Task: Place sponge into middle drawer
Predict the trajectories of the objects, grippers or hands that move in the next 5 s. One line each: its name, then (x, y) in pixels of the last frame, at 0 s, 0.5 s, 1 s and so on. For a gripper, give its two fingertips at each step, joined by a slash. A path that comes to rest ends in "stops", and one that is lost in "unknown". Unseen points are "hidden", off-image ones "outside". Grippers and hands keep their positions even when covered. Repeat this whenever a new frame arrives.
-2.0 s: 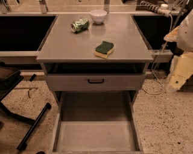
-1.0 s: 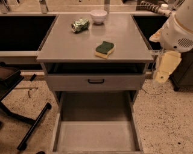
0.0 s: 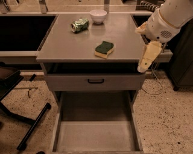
robot gripper: (136, 31)/(141, 71) (128, 29)/(132, 66) (120, 29)/(125, 63) (112, 30)/(117, 60) (108, 30)/(113, 59) (105, 31)/(110, 58) (103, 32)/(108, 58) (101, 33)/(106, 58) (100, 33)/(105, 58) (101, 36)/(104, 58) (101, 37)/(104, 56)

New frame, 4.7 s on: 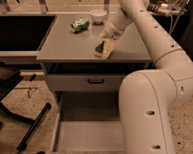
green and yellow sponge: (104, 50) (104, 48) (104, 46) (106, 43) (107, 48) (109, 56) (110, 68) (110, 70) (109, 84) (107, 97) (104, 99)
robot gripper: (101, 36)/(104, 58) (101, 37)/(104, 55) (101, 38)/(103, 52) (103, 35)/(105, 50) (104, 38)/(106, 57) (106, 45)/(107, 66) (107, 56)/(108, 79) (107, 59)/(109, 81) (107, 73)/(106, 94) (106, 86)/(103, 105) (104, 89)/(100, 108)

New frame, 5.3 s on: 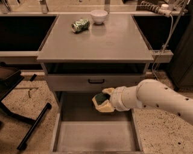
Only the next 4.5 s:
green and yellow sponge: (103, 101) (99, 110) (96, 117) (95, 116) (95, 117) (96, 121) (96, 124) stops
robot gripper: (103, 91)/(98, 109) (100, 101)/(94, 117) (98, 109)/(91, 124) (97, 109)/(89, 122) (97, 110)/(89, 123) (99, 114)/(91, 126) (99, 118)/(91, 128) stops

